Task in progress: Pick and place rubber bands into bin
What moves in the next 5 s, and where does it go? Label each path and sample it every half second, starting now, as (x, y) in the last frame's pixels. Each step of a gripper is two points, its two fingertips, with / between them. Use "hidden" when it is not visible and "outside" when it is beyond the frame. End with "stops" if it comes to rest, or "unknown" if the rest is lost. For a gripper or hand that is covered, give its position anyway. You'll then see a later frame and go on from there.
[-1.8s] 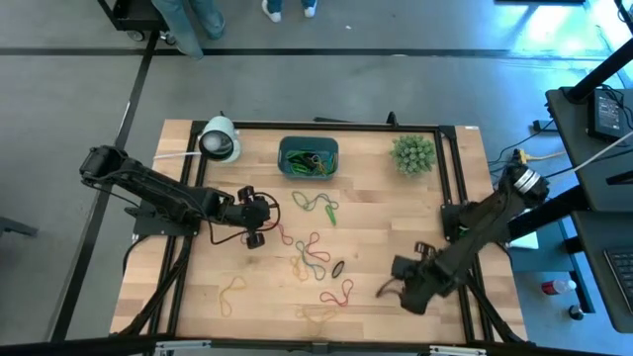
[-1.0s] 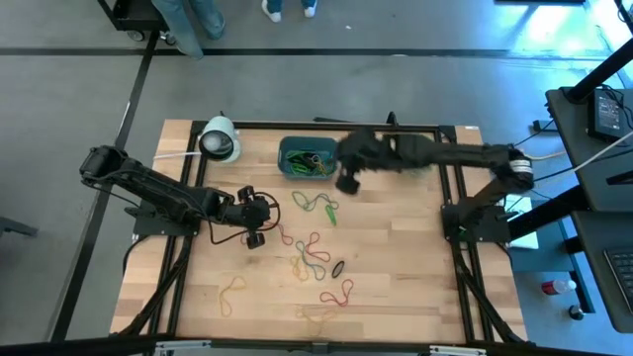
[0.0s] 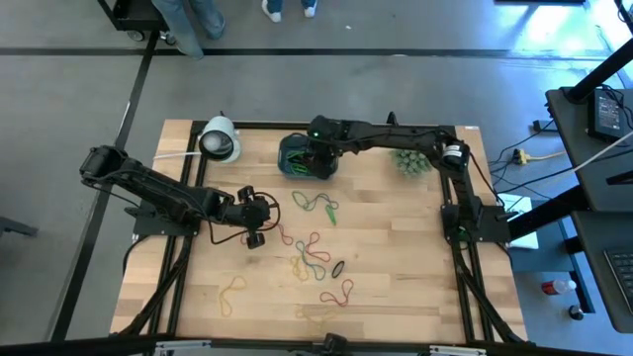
red rubber band: (280, 232) (280, 232) (280, 232) (280, 232) (280, 232) (280, 232) hidden (312, 160) stops
robot's left gripper: (270, 218)/(270, 219) (269, 218)/(269, 218) (270, 217)/(270, 217) (274, 215)/(275, 221) (282, 222)/(283, 231) (277, 227)/(277, 229) (295, 192)/(295, 192) (305, 149)/(305, 149) (294, 159)/(296, 160) (290, 152)/(294, 158) (272, 191)/(273, 195)
robot's right gripper: (316, 158)/(319, 152) (322, 160)/(325, 150) (359, 188)/(360, 186) (377, 210)/(377, 209) (378, 213)/(378, 212) (378, 213)/(378, 213) (377, 213)/(377, 212) (375, 213)/(375, 212) stops

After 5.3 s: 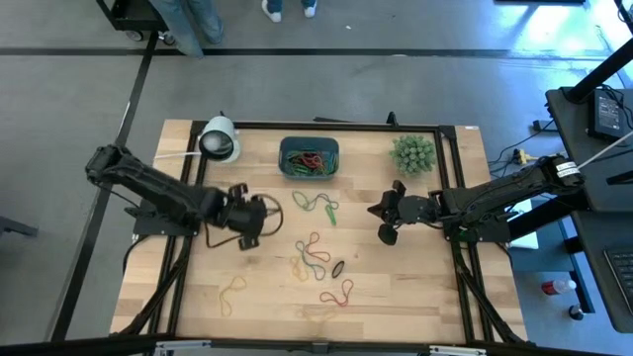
small green rubber band: (330, 215) (330, 215) (330, 215) (330, 215) hidden hidden hidden hidden (327, 168) stops
robot's left gripper: (258, 216)/(259, 217) (260, 224)/(260, 224) (275, 223)/(275, 223) (270, 214)/(269, 214) (262, 212)/(262, 212) (264, 211)/(263, 212) (263, 212)/(263, 212) (263, 211)/(263, 212) (259, 220)/(259, 220) (241, 246)/(241, 246) (234, 266)/(235, 269)
robot's right gripper: (368, 211)/(368, 210) (353, 213)/(353, 213) (337, 222)/(338, 219) (332, 228)/(338, 221) (332, 222)/(332, 222) (320, 174)/(320, 174) (327, 156)/(328, 154) (327, 160)/(331, 155) (343, 183)/(345, 180) (363, 229)/(363, 229) (352, 247)/(352, 246)

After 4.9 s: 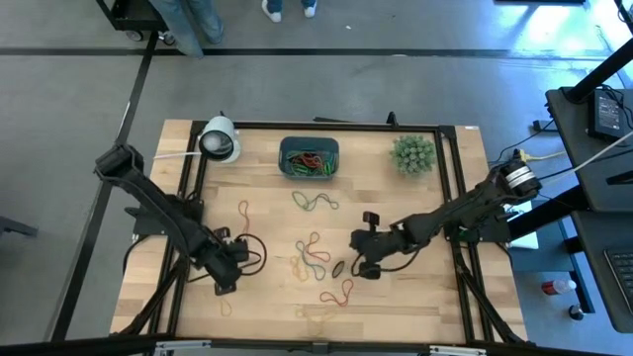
yellow rubber band: (231, 295) (231, 295) (231, 295) (230, 296) hidden hidden (309, 164) stops
robot's left gripper: (235, 265)/(235, 267) (234, 268)/(236, 277) (227, 277)/(231, 285) (232, 276)/(232, 276) (261, 238)/(261, 238) (297, 169)/(297, 169) (302, 157)/(302, 157) (300, 160)/(302, 165) (273, 170)/(275, 175) (259, 213)/(260, 213) (262, 214)/(262, 214)
robot's right gripper: (351, 247)/(351, 247) (354, 246)/(354, 245) (354, 246)/(354, 245) (354, 246)/(354, 245) (353, 243)/(353, 243) (352, 240)/(352, 240) (352, 240)/(352, 239) (352, 240)/(352, 239) (352, 240)/(352, 239) (333, 239)/(333, 239) (299, 257)/(299, 255)

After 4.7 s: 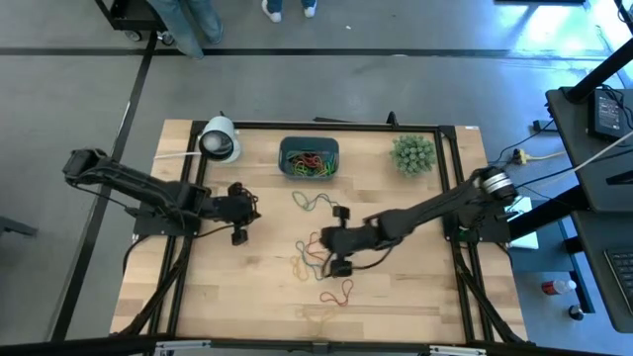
yellow rubber band: (299, 268) (299, 268) (299, 268) (299, 268) hidden hidden (302, 165) (303, 164) stops
robot's right gripper: (321, 242)/(321, 242) (296, 265)/(295, 261) (298, 263)/(296, 258) (301, 260)/(300, 259) (311, 257)/(311, 257) (325, 218)/(325, 218) (313, 154)/(313, 154) (307, 159)/(307, 158) (311, 164)/(314, 156) (322, 173)/(324, 169) (343, 217)/(343, 217)

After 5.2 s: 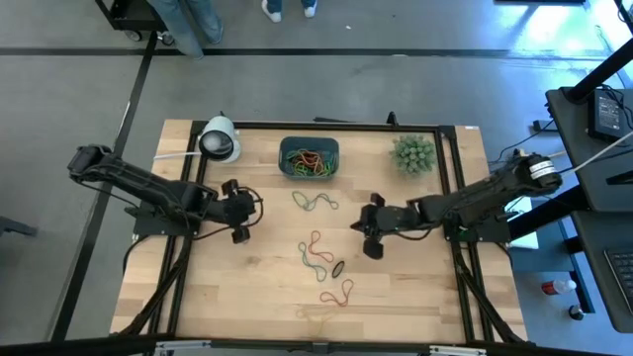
orange rubber band: (244, 222) (244, 222) (244, 222) (244, 222) (248, 219) hidden (303, 162) stops
robot's left gripper: (256, 212)/(256, 212) (239, 199)/(241, 203) (237, 202)/(240, 206) (240, 207)/(240, 208) (254, 200)/(254, 200) (290, 167)/(290, 167) (297, 148)/(297, 148) (297, 157)/(298, 158) (296, 154)/(300, 161) (274, 181)/(277, 187) (264, 213)/(264, 213)

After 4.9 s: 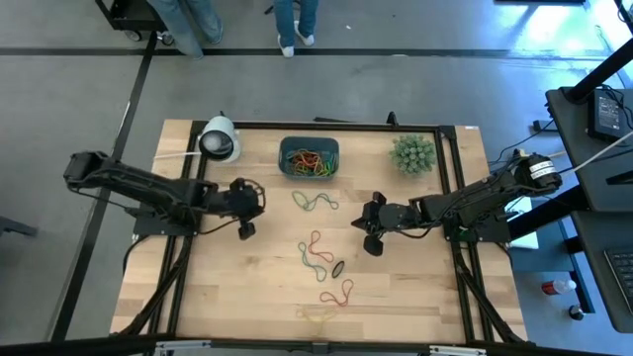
black rubber band: (338, 269) (338, 269) hidden hidden hidden hidden hidden hidden hidden (325, 160) (325, 160)
robot's left gripper: (264, 210)/(264, 212) (267, 218)/(267, 218) (268, 218)/(268, 218) (268, 218)/(268, 218) (268, 218)/(268, 218) (268, 219)/(268, 219) (268, 218)/(268, 219) (268, 218)/(268, 218) (268, 218)/(268, 218) (269, 216)/(269, 216) (283, 217)/(283, 217)
robot's right gripper: (352, 226)/(352, 226) (346, 251)/(346, 251) (339, 268)/(340, 265) (340, 267)/(340, 267) (340, 270)/(340, 267) (341, 268)/(341, 257) (325, 218)/(326, 208) (324, 165)/(328, 156) (327, 161)/(327, 160) (338, 169)/(338, 169) (354, 223)/(354, 222)

